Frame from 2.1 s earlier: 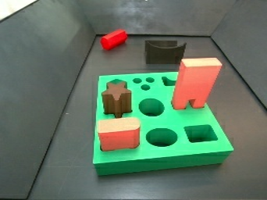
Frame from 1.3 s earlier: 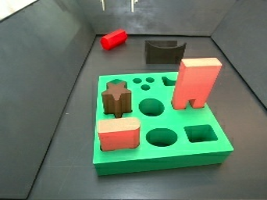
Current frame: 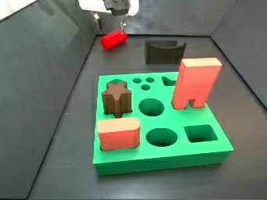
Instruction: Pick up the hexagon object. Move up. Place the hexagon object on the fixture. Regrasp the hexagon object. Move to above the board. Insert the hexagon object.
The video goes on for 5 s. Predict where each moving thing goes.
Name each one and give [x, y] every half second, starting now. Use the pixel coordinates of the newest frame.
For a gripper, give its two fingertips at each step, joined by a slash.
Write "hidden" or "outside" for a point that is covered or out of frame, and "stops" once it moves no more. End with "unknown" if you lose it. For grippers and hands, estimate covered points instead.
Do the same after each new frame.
red hexagonal peg: [114, 39] [114, 39] [114, 40] [114, 40] [113, 41] [112, 38] [112, 29] [112, 18] [110, 5] [114, 1] [121, 1]
gripper: [122, 33]/[102, 30] [121, 39]/[102, 35] [121, 46]/[104, 41] [116, 46]/[108, 44] [115, 47]/[108, 44] [115, 46]/[107, 43] [114, 35]/[106, 32] [114, 24]/[105, 22] [113, 11]/[104, 9] outside outside

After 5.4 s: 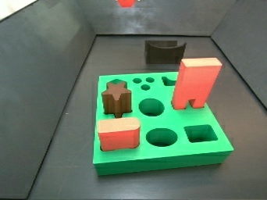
red hexagonal peg: [126, 1] [141, 2] [152, 2] [161, 4] [165, 10] [165, 23] [165, 36] [165, 42] stops
gripper: [136, 0]/[123, 1] [149, 2]/[136, 3] [160, 4]/[147, 6] [170, 5]/[157, 6] [177, 5]/[164, 6] [174, 21]/[162, 21] [172, 43]/[161, 42] [172, 45]/[161, 45] [182, 39]/[156, 39] [186, 21]/[159, 20] [192, 3]/[161, 1]

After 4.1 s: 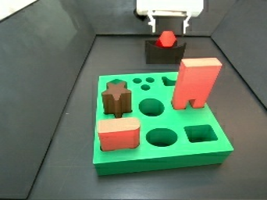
gripper: [182, 37]/[157, 36] [187, 15]/[159, 14] [192, 2]/outside [192, 2]/outside [190, 2]/outside outside outside outside [182, 7]/[154, 6] [178, 27]/[152, 26] [176, 42]/[152, 42]

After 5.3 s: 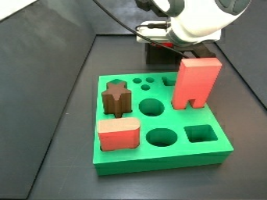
red hexagonal peg: [165, 43] [156, 29] [149, 11] hidden hidden hidden hidden hidden hidden hidden [131, 6]
gripper: [171, 45]/[157, 45] [162, 33]/[151, 32] [156, 14]/[144, 13] outside outside outside outside outside outside outside outside

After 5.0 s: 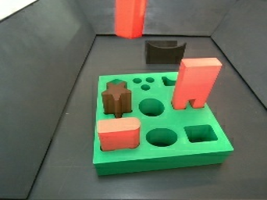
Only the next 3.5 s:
red hexagonal peg: [131, 6] [126, 29] [120, 52] [116, 61] [116, 64] [116, 65] stops
gripper: outside [138, 24]/[118, 20] [129, 49]/[112, 46] [125, 59]/[109, 56] [124, 63]/[109, 59] [123, 64]/[108, 60] [125, 65]/[109, 62] [124, 68]/[109, 65]

